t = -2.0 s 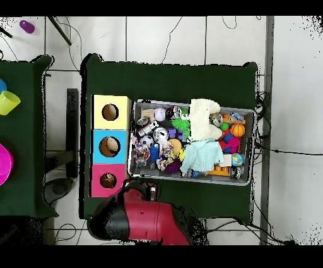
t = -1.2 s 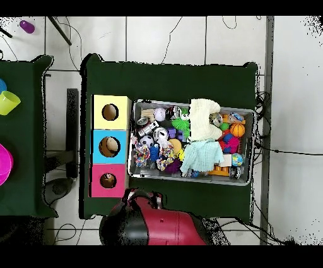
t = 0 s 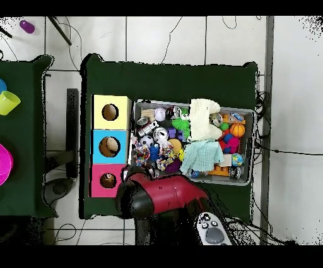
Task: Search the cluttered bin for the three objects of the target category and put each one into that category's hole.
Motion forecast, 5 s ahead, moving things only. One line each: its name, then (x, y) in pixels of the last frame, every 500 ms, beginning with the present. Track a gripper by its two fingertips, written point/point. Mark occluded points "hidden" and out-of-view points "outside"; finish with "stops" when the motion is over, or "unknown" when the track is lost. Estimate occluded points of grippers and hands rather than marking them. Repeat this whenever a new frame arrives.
gripper: (131, 164)/(141, 162) (127, 162)/(138, 161) (128, 162)/(138, 161) (128, 162)/(138, 161) (128, 162)/(139, 161) (128, 162)/(139, 161) (129, 162)/(139, 161) (136, 159)/(147, 158) (142, 159)/(154, 159) (146, 155)/(157, 154) (149, 151)/(159, 150)

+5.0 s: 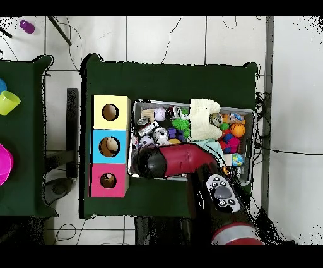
gripper: (149, 151)/(159, 150) (146, 157)/(155, 156) (145, 158)/(154, 156) (151, 153)/(151, 153) (148, 157)/(148, 157) (149, 157)/(149, 157) (146, 155)/(146, 155) (147, 154)/(147, 154) (157, 153)/(157, 153) (164, 136)/(164, 136) (166, 127)/(166, 127)

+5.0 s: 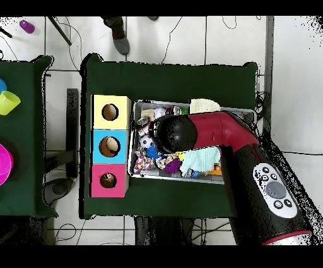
gripper: (166, 127)/(166, 127) (158, 128)/(159, 128) (150, 130)/(161, 129) (151, 132)/(161, 130) (154, 131)/(164, 129) (158, 130)/(168, 128) (158, 132)/(168, 130) (155, 129)/(164, 126) (148, 131)/(157, 128) (145, 134)/(154, 130) (148, 135)/(157, 132)

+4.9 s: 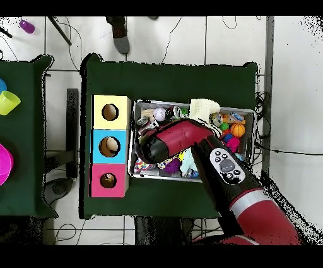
gripper: (147, 135)/(156, 131) (151, 136)/(160, 133) (153, 137)/(162, 133) (158, 141)/(167, 137) (165, 146)/(173, 143) (161, 142)/(170, 138) (154, 147)/(162, 143) (158, 146)/(163, 143) (162, 146)/(162, 146) (162, 147)/(162, 147) (162, 155)/(162, 155)

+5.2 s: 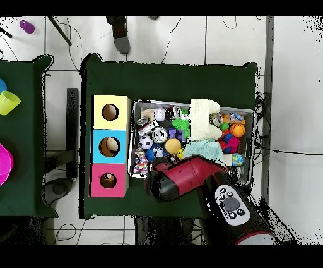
blue spiky toy: (155, 153) (155, 153) (156, 153) (156, 154) (156, 153) (158, 153) (166, 150) (169, 151) (160, 155) (158, 157) (157, 154)
gripper: (163, 157)/(163, 157) (165, 158)/(165, 158) (173, 158)/(173, 158) (170, 151)/(170, 151) (166, 145)/(166, 145) (168, 146)/(168, 146) (175, 155)/(175, 155) (178, 159)/(178, 159) (177, 159)/(177, 159) (167, 160)/(167, 160) (155, 153)/(155, 153)

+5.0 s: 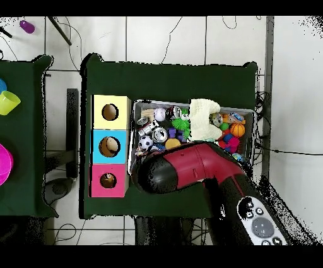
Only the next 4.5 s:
gripper: (156, 154)/(156, 154) (151, 148)/(151, 148) (140, 149)/(149, 145) (140, 150)/(149, 146) (140, 150)/(149, 146) (156, 140)/(166, 137) (173, 128)/(183, 125) (190, 129)/(200, 126) (210, 137)/(220, 134) (213, 144)/(222, 142)

